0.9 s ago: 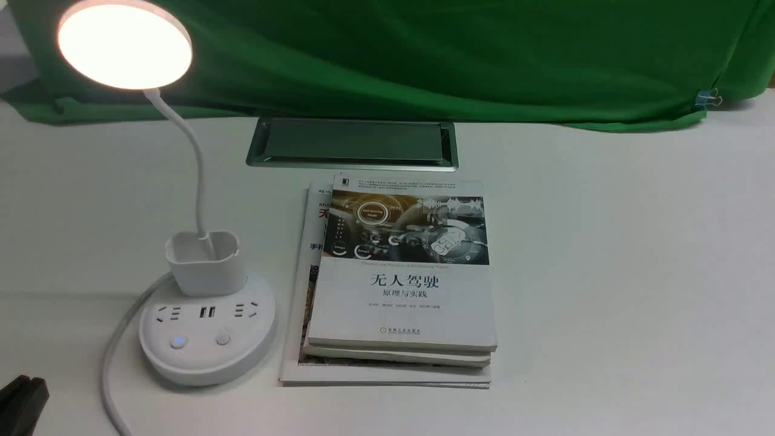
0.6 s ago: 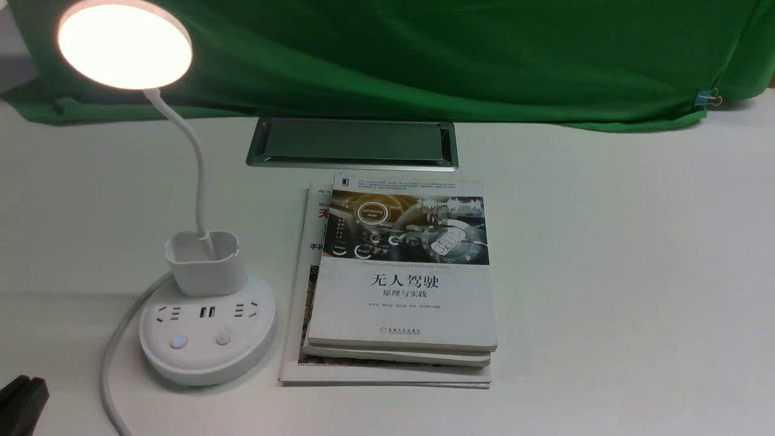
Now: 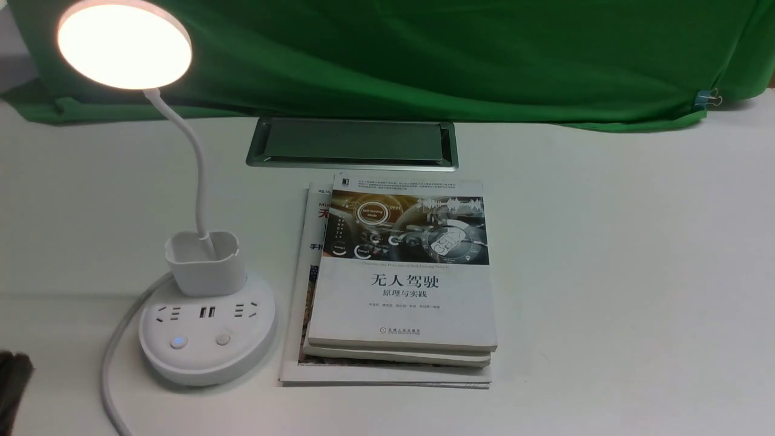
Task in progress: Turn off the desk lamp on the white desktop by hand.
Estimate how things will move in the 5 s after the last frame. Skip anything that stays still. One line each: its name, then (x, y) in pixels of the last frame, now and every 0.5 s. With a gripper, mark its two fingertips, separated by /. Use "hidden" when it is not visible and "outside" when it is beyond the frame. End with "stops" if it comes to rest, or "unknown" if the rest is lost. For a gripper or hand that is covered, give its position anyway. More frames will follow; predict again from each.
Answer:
robot's left gripper: (9, 364)/(12, 364) outside outside (35, 226)/(37, 226) (190, 327)/(192, 328) (224, 331)/(226, 332) (228, 330)/(230, 331) (233, 337)/(235, 338) (232, 290)/(234, 290) (213, 313)/(215, 313) (137, 249)/(140, 250)

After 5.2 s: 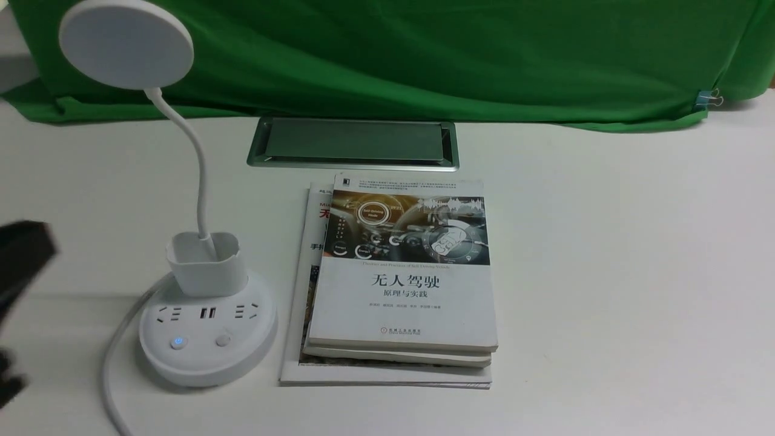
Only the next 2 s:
robot's left gripper: (26, 234)/(29, 234) outside (35, 399)/(38, 400) (38, 402)/(43, 403) (43, 402)/(49, 404)

